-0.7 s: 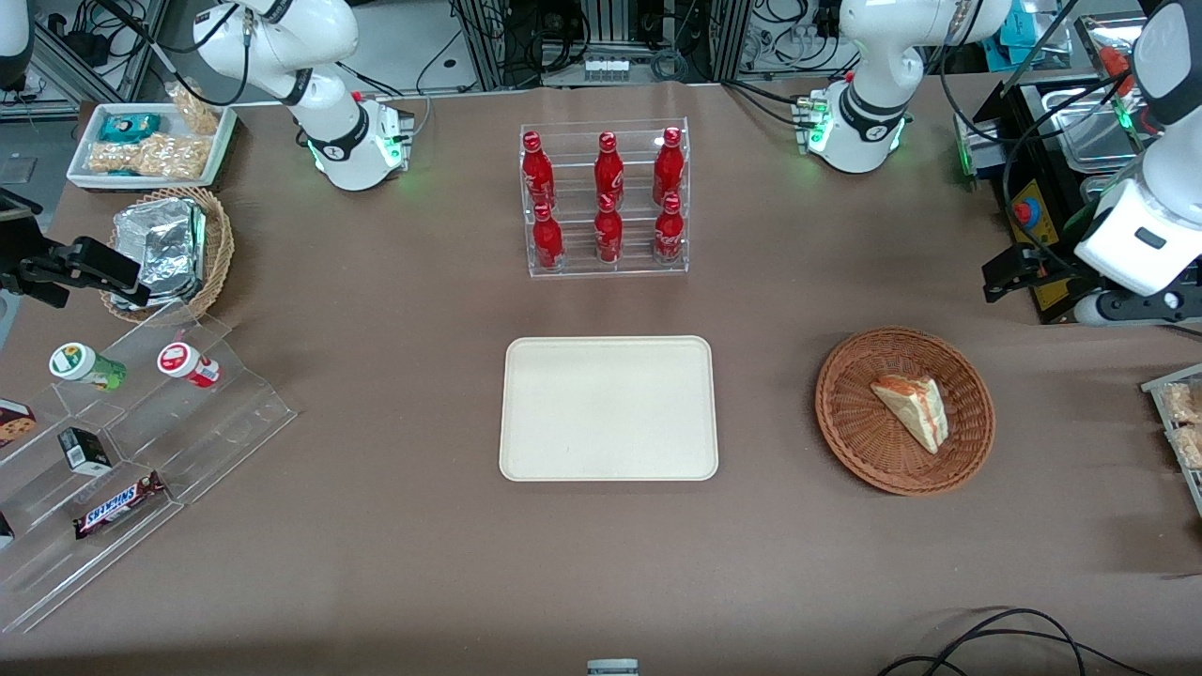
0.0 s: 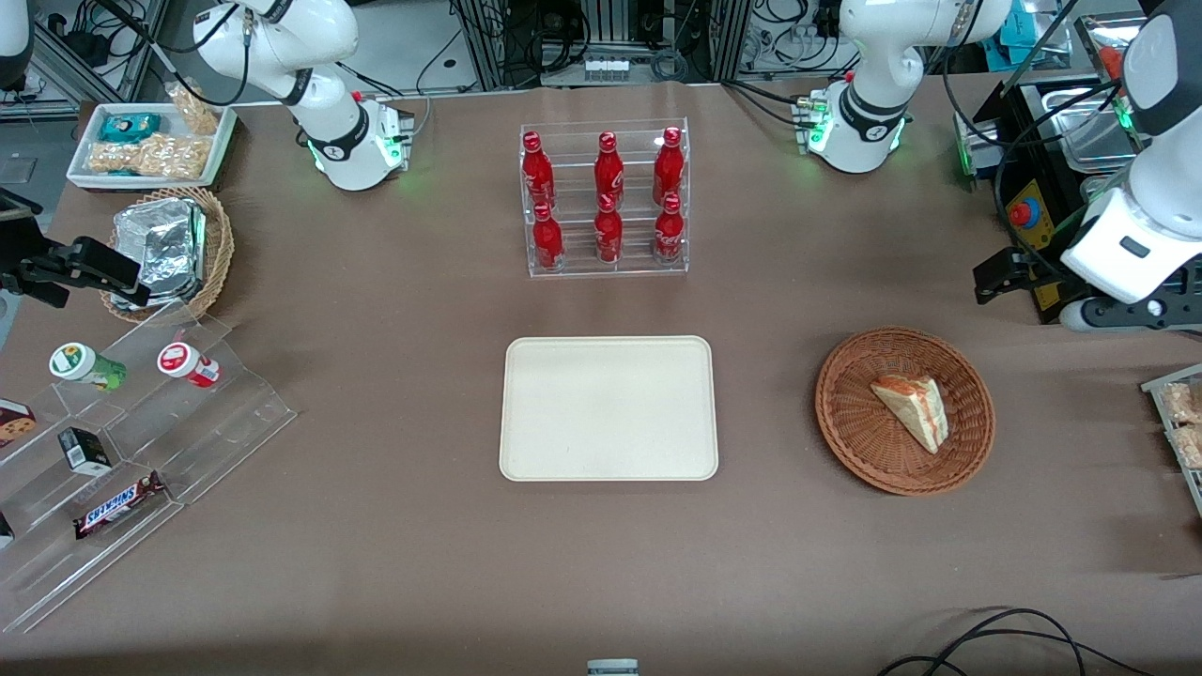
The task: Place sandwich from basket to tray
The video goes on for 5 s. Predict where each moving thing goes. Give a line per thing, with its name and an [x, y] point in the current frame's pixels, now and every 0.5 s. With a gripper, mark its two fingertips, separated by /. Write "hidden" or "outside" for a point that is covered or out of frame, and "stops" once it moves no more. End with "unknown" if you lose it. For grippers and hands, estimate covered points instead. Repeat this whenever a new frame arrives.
triangular sandwich: [913, 409] [913, 409] [913, 409] [913, 409] [913, 409] [909, 404] [888, 396] [757, 406] [699, 407] [640, 409] [608, 409]
gripper: [981, 297]/[1056, 294] [951, 308]/[1020, 306] [908, 353]/[966, 343] [913, 393]/[950, 355] [922, 417]/[949, 374] [915, 406]/[925, 387] [900, 389]/[906, 381] [743, 392]/[750, 388] [640, 392]/[648, 390] [611, 389]/[618, 388] [602, 395]/[626, 389]

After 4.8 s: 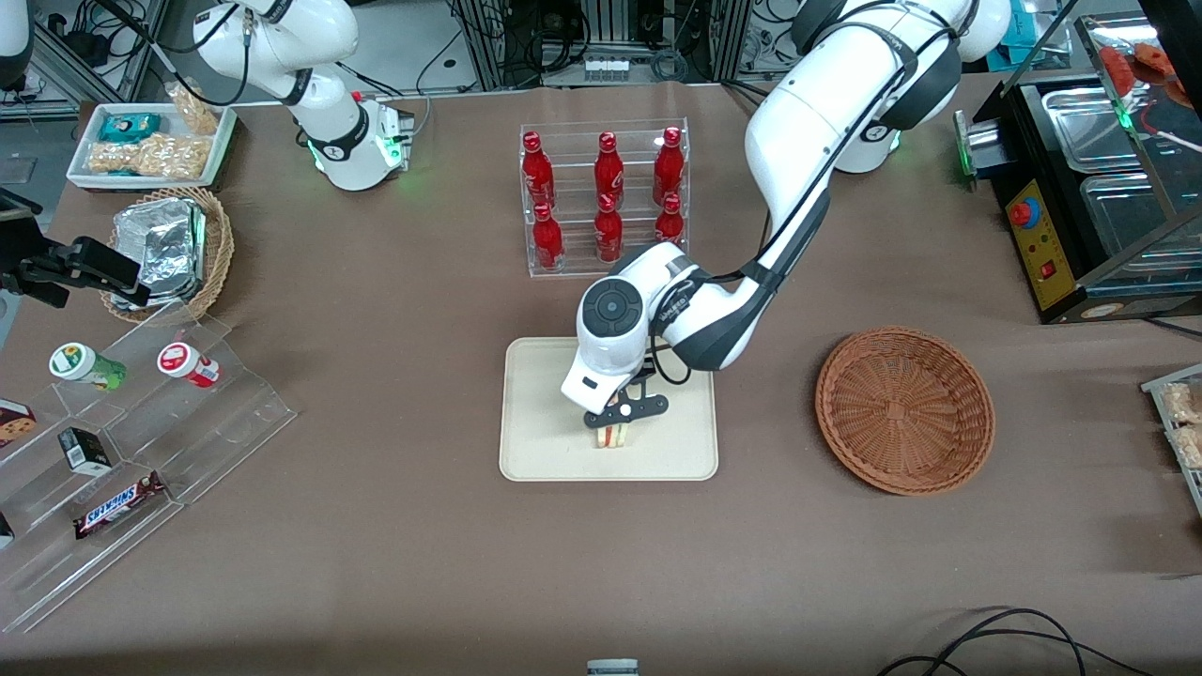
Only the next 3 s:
gripper: [610, 392]/[619, 389] [586, 400]/[629, 388] [622, 377]/[679, 359] [733, 379]/[787, 353] [858, 346]/[919, 327] [927, 319]/[995, 308] [966, 277]/[1039, 276]

